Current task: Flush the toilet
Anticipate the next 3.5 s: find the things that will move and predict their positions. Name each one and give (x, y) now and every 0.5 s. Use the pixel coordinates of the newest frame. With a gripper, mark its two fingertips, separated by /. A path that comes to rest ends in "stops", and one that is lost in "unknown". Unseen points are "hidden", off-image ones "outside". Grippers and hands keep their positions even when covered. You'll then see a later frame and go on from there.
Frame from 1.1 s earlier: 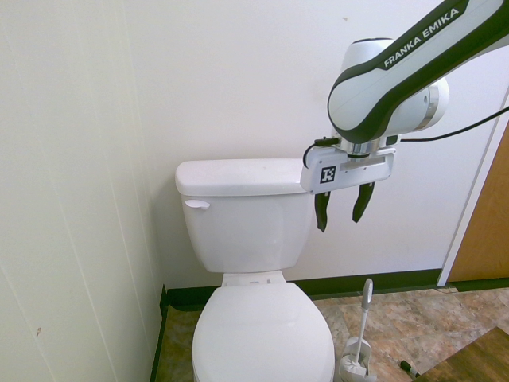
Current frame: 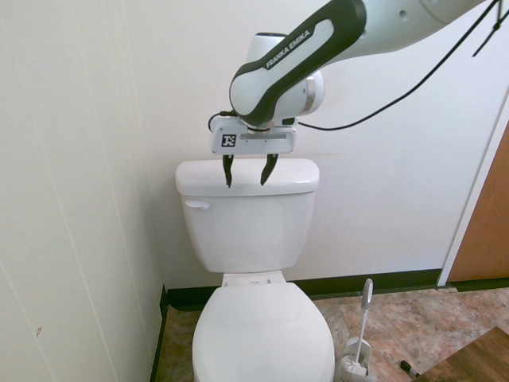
robot gripper: (229, 187)/(262, 185) (199, 176)/(231, 176) (181, 184)/(213, 184) (182, 192)/(210, 192) (186, 193)/(203, 193) (189, 198)/(197, 197) (192, 206)/(193, 206) (192, 211)/(193, 211)

